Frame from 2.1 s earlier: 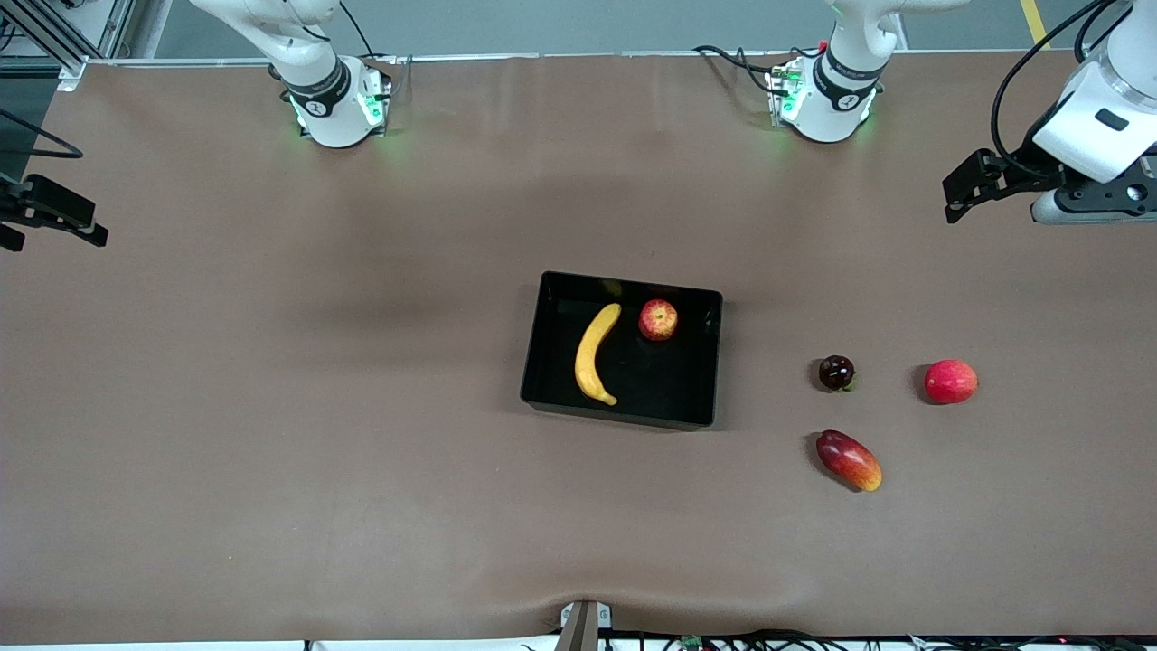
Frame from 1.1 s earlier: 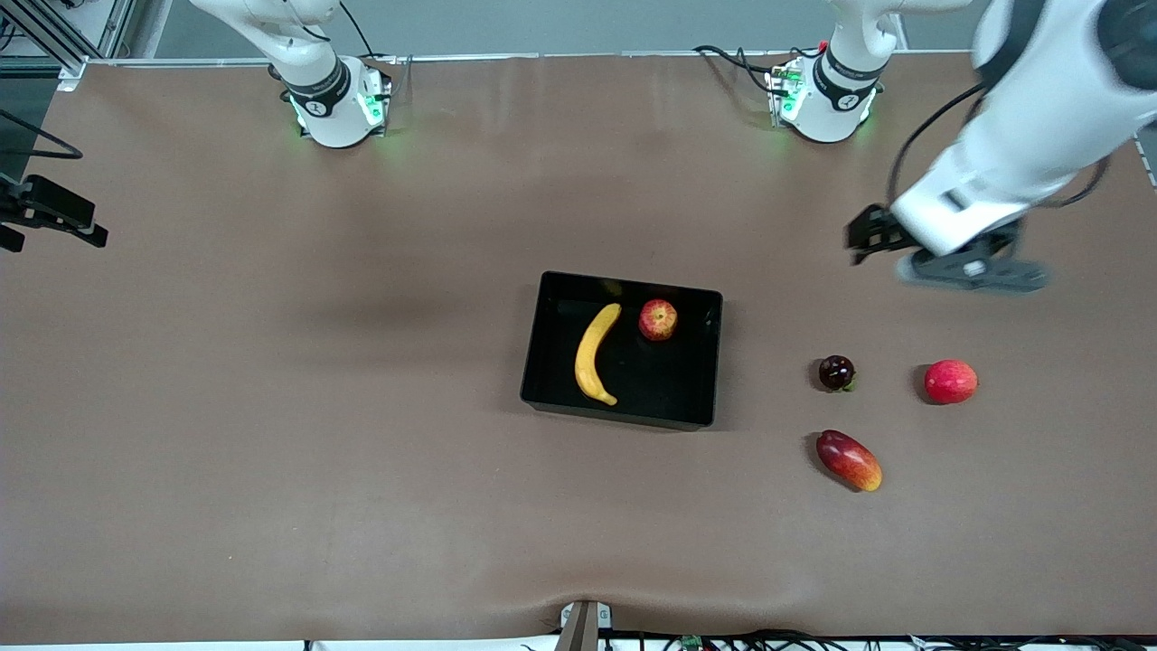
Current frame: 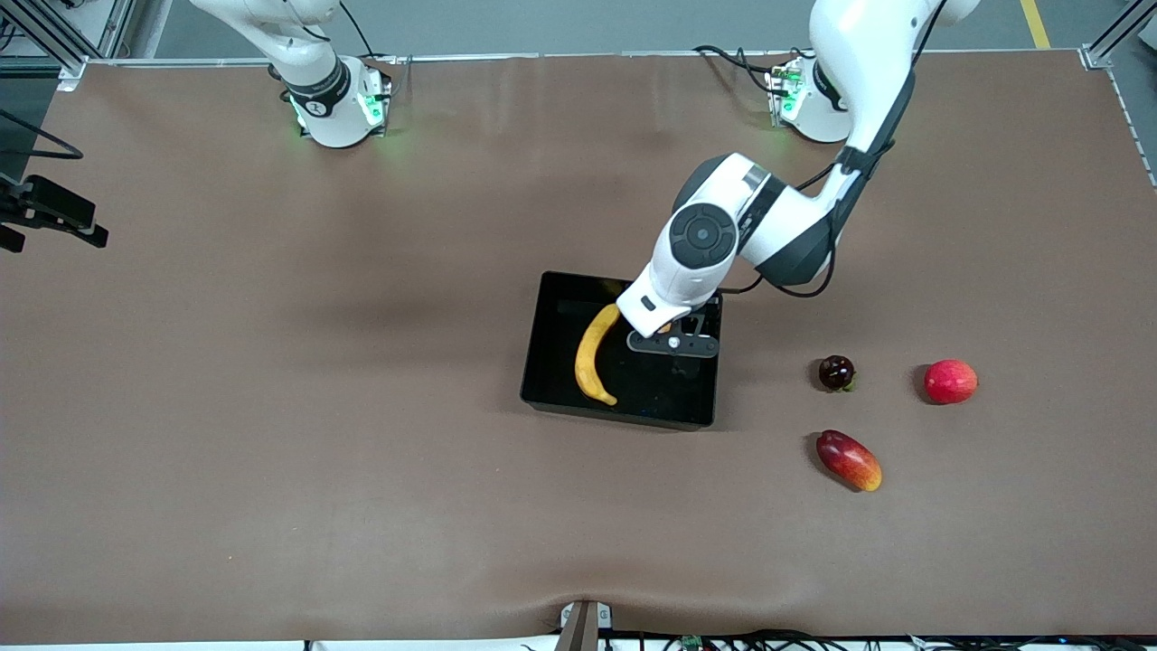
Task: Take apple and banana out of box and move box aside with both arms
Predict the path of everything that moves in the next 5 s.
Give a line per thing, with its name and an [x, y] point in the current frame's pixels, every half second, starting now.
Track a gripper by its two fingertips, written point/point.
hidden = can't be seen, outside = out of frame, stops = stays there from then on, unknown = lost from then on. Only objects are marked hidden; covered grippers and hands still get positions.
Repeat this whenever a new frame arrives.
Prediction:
red-yellow apple: hidden hidden hidden hidden hidden hidden hidden hidden [946, 452] [941, 466] [938, 479]
robot's left gripper: [638, 311]/[690, 315] [627, 322]/[675, 325] [631, 324]/[678, 328] [641, 321]/[675, 324] [637, 334]/[673, 336] [689, 354]/[731, 359] [818, 378]/[861, 392] [887, 405]/[928, 424] [927, 441]/[967, 461] [921, 460]/[959, 480] [917, 470]/[956, 489]

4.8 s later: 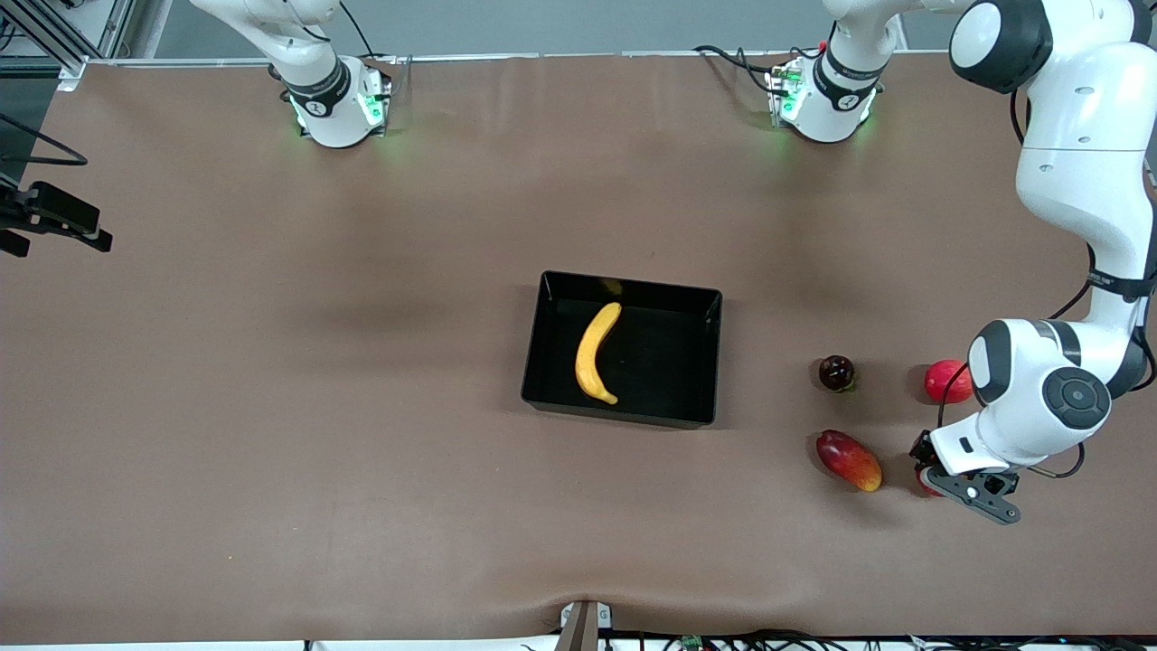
yellow banana: [593, 354] [593, 354] [593, 354] [593, 354] [593, 354] [593, 354] [593, 354] [595, 356] [609, 370] [662, 379] [742, 385]
robot's left gripper: [920, 467]/[959, 487] [923, 470]/[976, 496] [908, 462]/[966, 487] [770, 401]/[824, 415] [634, 349]/[684, 365] [574, 336]/[620, 348] [561, 342]/[606, 352] [575, 354]/[594, 357] [590, 367]/[609, 370] [627, 371]/[647, 373] [734, 368]/[756, 373]
robot's right gripper: [30, 249]/[107, 244] [30, 249]/[107, 244] [30, 249]/[107, 245] [30, 249]/[106, 245] [29, 260]/[106, 255] [61, 300]/[132, 295] [107, 323]/[171, 318] [172, 333]/[232, 322] [232, 332]/[291, 327] [331, 320]/[387, 319] [440, 316]/[491, 323]

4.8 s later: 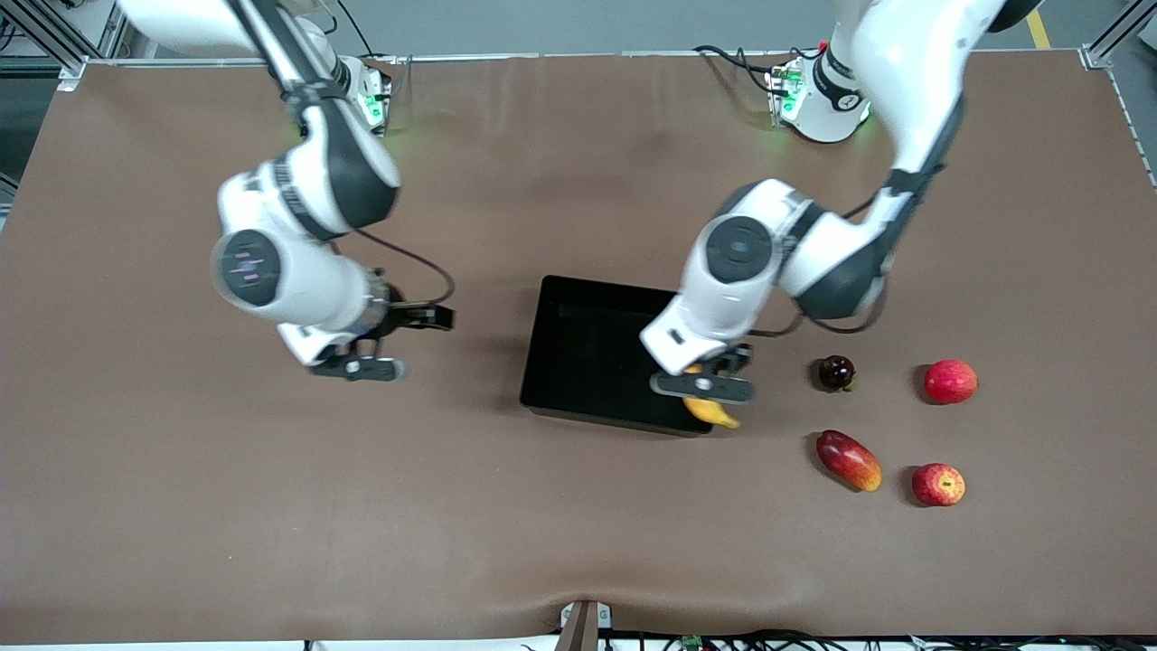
yellow banana: [701, 383] [797, 388] [873, 392] [894, 395] [891, 391] [884, 389] [884, 392] [887, 393] stops
black rectangular box: [622, 354] [622, 354] [621, 356] [606, 361] [540, 367] [420, 368] [311, 375] [271, 377] [248, 378] stops
robot's left gripper: [682, 368]/[703, 371] [794, 369]/[816, 375] [855, 380]/[876, 387] [877, 379]/[897, 388] [871, 379]/[889, 388] [868, 377]/[885, 386] [868, 381]/[885, 390] [875, 385]/[893, 393] [876, 387]/[893, 395] [870, 386]/[914, 407] [881, 382]/[933, 407]
robot's right gripper: [391, 321]/[444, 324] [490, 316]/[538, 324] [524, 327]/[550, 331] [529, 337]/[532, 338] [458, 339]/[461, 340] [323, 342]/[326, 343] [211, 347]/[214, 347] [167, 363]/[169, 363] [168, 365]/[170, 365] [129, 370]/[158, 369] [42, 409]/[102, 399]

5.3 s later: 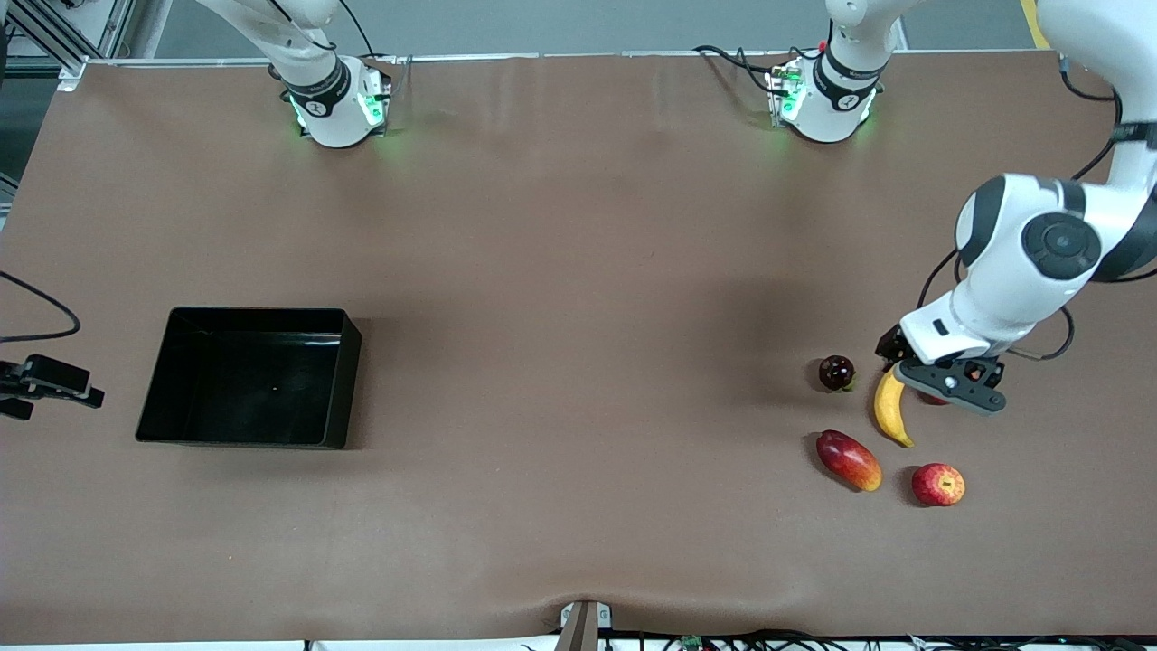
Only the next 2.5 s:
robot's left gripper: [888, 367]/[947, 390] [897, 349]/[963, 359] [918, 317]/[990, 317] [966, 287]/[1047, 283] [963, 265]/[1048, 261] [948, 213]/[1031, 210]
robot's right gripper: [31, 411]/[97, 400] [35, 279]/[108, 266] [62, 251]/[135, 231] [60, 249]/[142, 225] [76, 248]/[158, 224] [88, 243]/[166, 228]

